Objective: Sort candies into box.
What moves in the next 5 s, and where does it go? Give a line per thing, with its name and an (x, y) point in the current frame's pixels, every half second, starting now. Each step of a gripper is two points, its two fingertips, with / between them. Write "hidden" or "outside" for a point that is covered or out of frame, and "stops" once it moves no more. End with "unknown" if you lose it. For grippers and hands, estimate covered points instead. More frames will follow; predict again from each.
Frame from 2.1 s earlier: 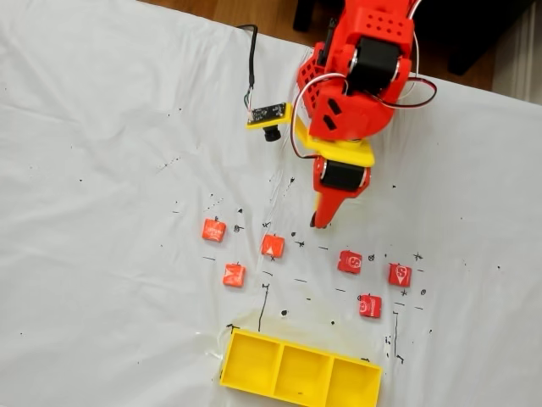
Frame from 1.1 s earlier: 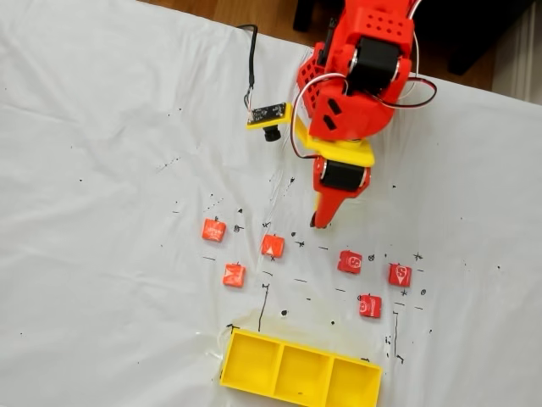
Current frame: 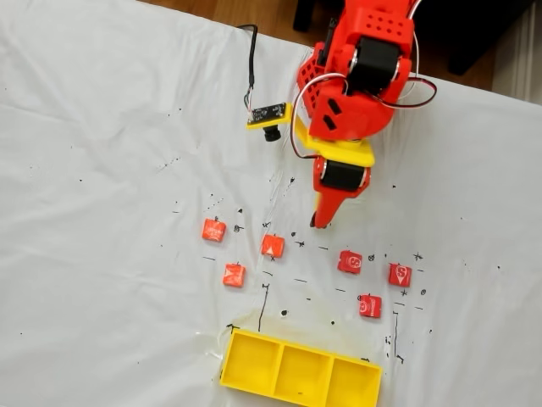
red and yellow gripper: (318, 227)/(313, 225) (321, 215)/(316, 214) (330, 218)/(325, 216) (399, 175)/(392, 175) (443, 173)/(437, 174) (418, 253)/(415, 247) (419, 276)/(415, 258) (413, 306)/(408, 264) (407, 307)/(402, 266) (402, 296)/(399, 265) (405, 286)/(402, 264)

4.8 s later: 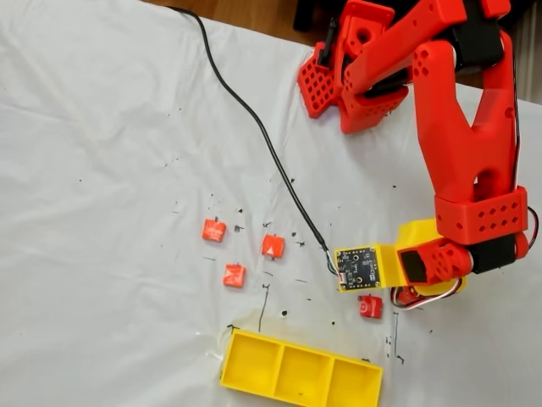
red wrapped candy: hidden (408, 273) (389, 336) (371, 374) (357, 388) (347, 385) (342, 390) stops
red and yellow gripper: (402, 287)/(400, 265) (410, 284)/(407, 262) (390, 347)/(388, 326) (372, 386)/(370, 364) (359, 400)/(358, 377) (350, 397)/(350, 374) (351, 404)/(349, 373) (365, 354)/(365, 334) (377, 332)/(374, 300) (378, 345)/(374, 297) (374, 342)/(371, 296)

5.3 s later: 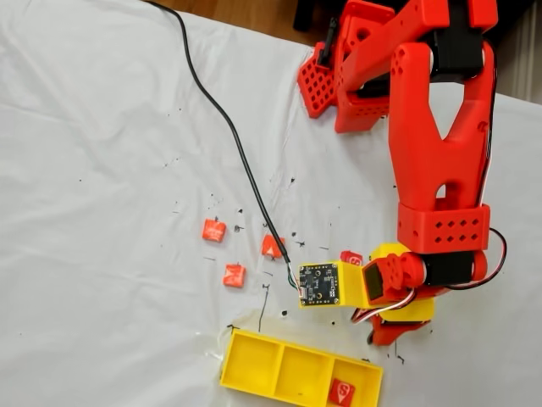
red wrapped candy: (370, 306) (370, 306) (363, 315) (352, 325) (332, 339) (311, 353) (298, 360) stops
red and yellow gripper: (372, 341)/(370, 295) (371, 323)/(370, 295) (363, 330)/(363, 305) (353, 338)/(353, 315) (333, 353)/(334, 328) (313, 368)/(315, 342) (304, 372)/(306, 347) (322, 328)/(324, 310) (343, 281)/(343, 254) (348, 289)/(347, 249) (351, 290)/(349, 250)

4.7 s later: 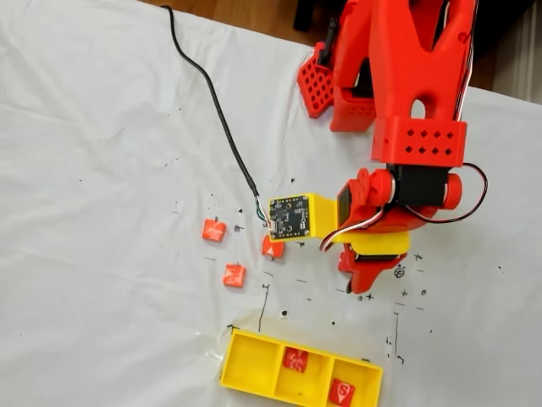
red wrapped candy: (350, 262) (350, 262) (350, 262) (348, 265) (344, 269) (342, 271) hidden hidden hidden hidden (248, 350)
red and yellow gripper: (351, 292)/(350, 250) (351, 289)/(349, 250) (349, 285)/(349, 250) (348, 283)/(348, 253) (346, 284)/(345, 258) (329, 303)/(329, 280) (291, 351)/(292, 328) (267, 384)/(268, 358) (264, 396)/(266, 359) (262, 405)/(264, 360) (268, 353)/(270, 330)

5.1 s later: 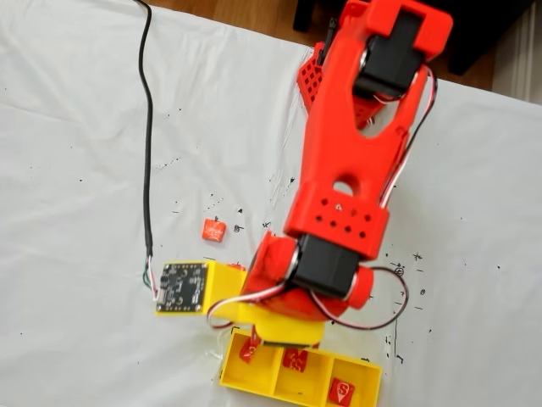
orange wrapped candy: hidden hidden hidden hidden hidden hidden hidden (297, 267) (315, 302) (337, 345) (347, 371)
red and yellow gripper: (269, 339)/(271, 322) (272, 254)/(273, 242) (268, 269)/(271, 236) (272, 285)/(273, 238) (270, 278)/(273, 236) (271, 268)/(273, 236) (272, 259)/(273, 235) (292, 275)/(293, 252) (315, 315)/(316, 291) (338, 360)/(337, 335) (355, 391)/(352, 362)

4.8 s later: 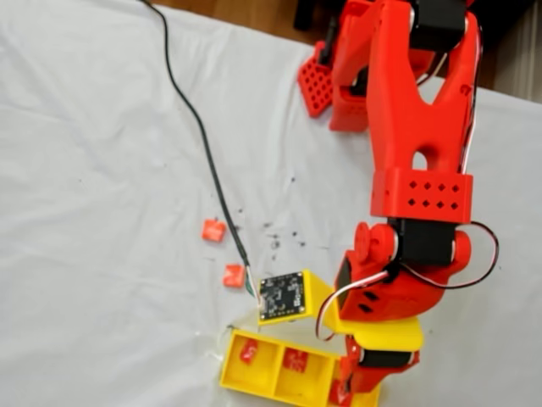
red and yellow gripper: (351, 387)/(351, 361) (360, 398)/(354, 364) (363, 393)/(355, 359) (335, 330)/(335, 319) (282, 297)/(283, 284) (255, 299)/(258, 273) (229, 300)/(233, 263) (234, 298)/(238, 261) (229, 302)/(234, 264) (226, 306)/(232, 269) (226, 306)/(232, 271)

